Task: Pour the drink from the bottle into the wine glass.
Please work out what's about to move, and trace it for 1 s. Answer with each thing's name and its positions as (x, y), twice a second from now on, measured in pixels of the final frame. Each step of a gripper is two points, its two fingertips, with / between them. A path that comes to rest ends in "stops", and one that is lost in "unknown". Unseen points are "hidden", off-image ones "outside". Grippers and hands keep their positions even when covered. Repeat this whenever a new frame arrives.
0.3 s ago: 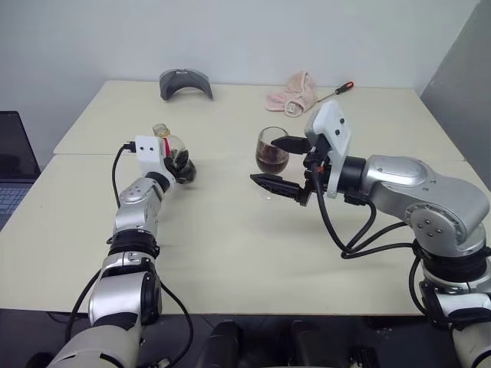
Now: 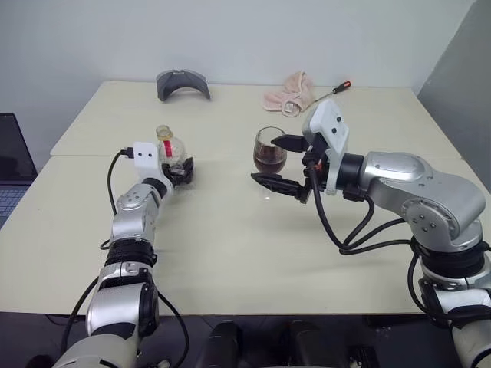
left gripper: (156, 154)/(192, 158) (123, 149)/(157, 161) (109, 140)/(142, 158)
right gripper: (251, 176)/(271, 141) (289, 170)/(307, 137) (320, 163)/(337, 132)

